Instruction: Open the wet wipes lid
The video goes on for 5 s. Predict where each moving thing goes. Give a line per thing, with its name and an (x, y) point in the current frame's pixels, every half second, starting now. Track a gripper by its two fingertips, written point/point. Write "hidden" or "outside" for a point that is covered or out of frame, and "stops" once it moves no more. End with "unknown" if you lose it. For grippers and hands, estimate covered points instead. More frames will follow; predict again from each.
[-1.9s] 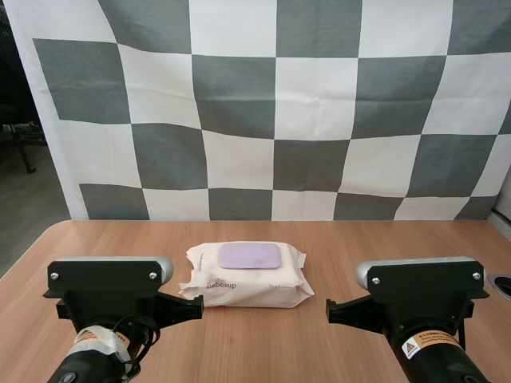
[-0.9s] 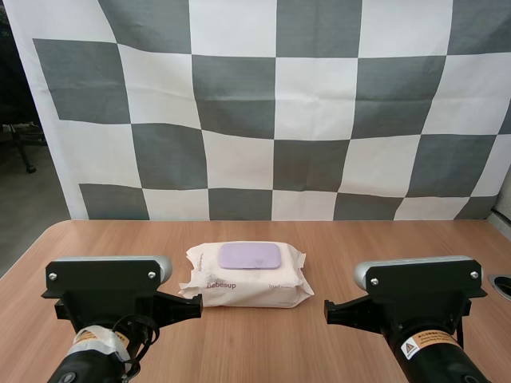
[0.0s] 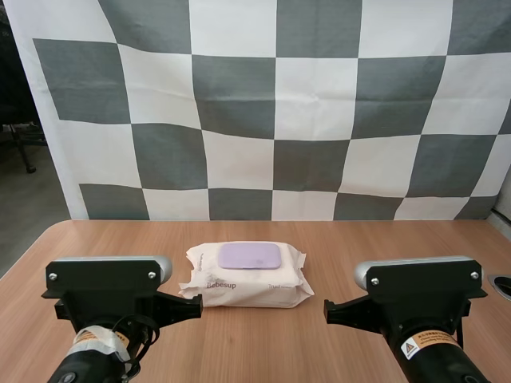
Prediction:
robot's left gripper: (154, 271)/(154, 271) (154, 271)/(154, 271) (154, 268)/(154, 268) (148, 246)/(148, 246) (120, 185)/(120, 185) (84, 145)/(84, 145) (85, 71)/(85, 71) (116, 70)/(116, 70) (105, 217)/(105, 217) (82, 265)/(82, 265) (165, 282)/(165, 282)
robot's right gripper: (374, 272)/(374, 272) (366, 271)/(366, 271) (378, 254)/(378, 254) (404, 196)/(404, 196) outside outside outside outside (378, 129)/(378, 129) (362, 204)/(362, 204) (363, 206)/(363, 206)

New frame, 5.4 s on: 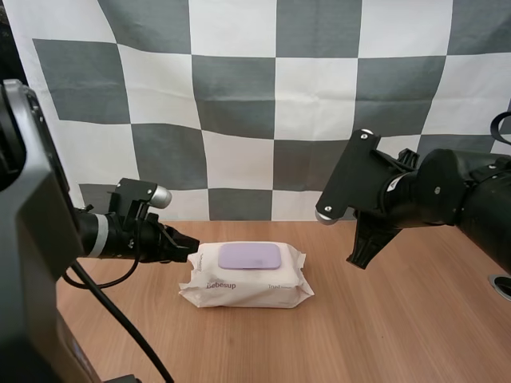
robot's left gripper: (193, 245)/(198, 248) (190, 264)/(202, 275) (195, 277)/(206, 287) (198, 281)/(210, 288) (200, 284)/(210, 289) (205, 284)/(205, 284) (205, 292)/(205, 293) stops
robot's right gripper: (362, 212)/(362, 212) (363, 206)/(363, 206) (361, 207)/(361, 207) (358, 211)/(358, 211) (357, 210)/(357, 210) (356, 210)/(356, 210) (343, 215)/(343, 215) (296, 243)/(296, 243) (262, 289)/(260, 271) (258, 284)/(258, 265) (254, 277)/(256, 260)

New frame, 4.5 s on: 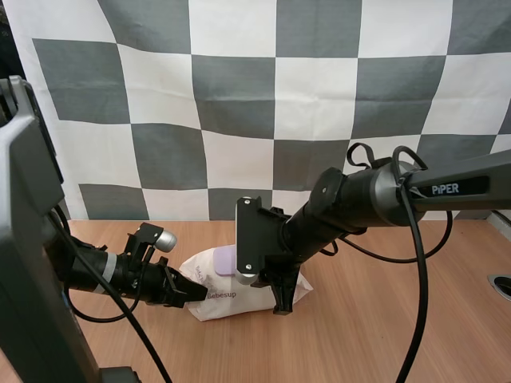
robot's right gripper: (258, 284)/(258, 265) (254, 277)/(256, 260) (245, 283)/(246, 265) (249, 282)/(249, 263) (252, 282)/(251, 263) (253, 278)/(253, 261) (253, 260)/(253, 258) (249, 241)/(249, 240) (241, 219)/(241, 219) stops

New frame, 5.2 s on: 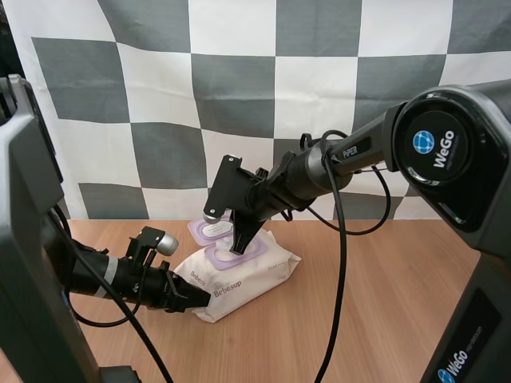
robot's left gripper: (205, 299)/(209, 302) (188, 261)/(204, 273) (165, 168)/(192, 173) (183, 7)/(230, 26) (126, 111)/(126, 111) (129, 122)/(129, 122) (185, 174)/(195, 166) (156, 249)/(181, 247) (149, 250)/(149, 250) (153, 240)/(153, 240) (153, 236)/(153, 236)
robot's right gripper: (237, 222)/(238, 219) (233, 193)/(246, 171) (280, 123)/(303, 102) (355, 75)/(393, 49) (413, 58)/(463, 31) (430, 99)/(436, 96) (423, 180)/(423, 180) (389, 236)/(390, 236) (368, 255)/(368, 255) (367, 268)/(367, 268) (372, 260)/(372, 260)

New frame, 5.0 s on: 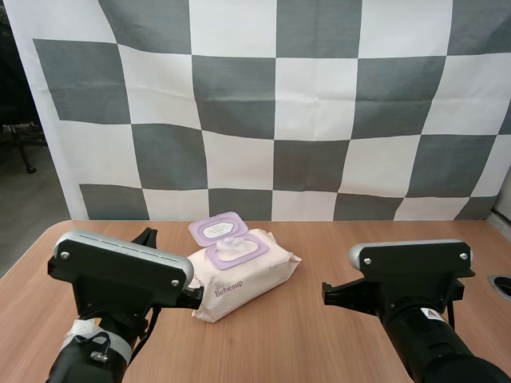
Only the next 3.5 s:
robot's left gripper: (153, 236)/(153, 236) (157, 240)/(157, 240) (164, 268)/(164, 268) (142, 273)/(142, 273) (147, 273)/(147, 273) stops
robot's right gripper: (372, 260)/(372, 260) (361, 239)/(361, 239) (404, 220)/(404, 220) (397, 217)/(397, 217) (394, 216)/(394, 216) (386, 231)/(386, 231) (380, 249)/(380, 249) (376, 271)/(376, 271)

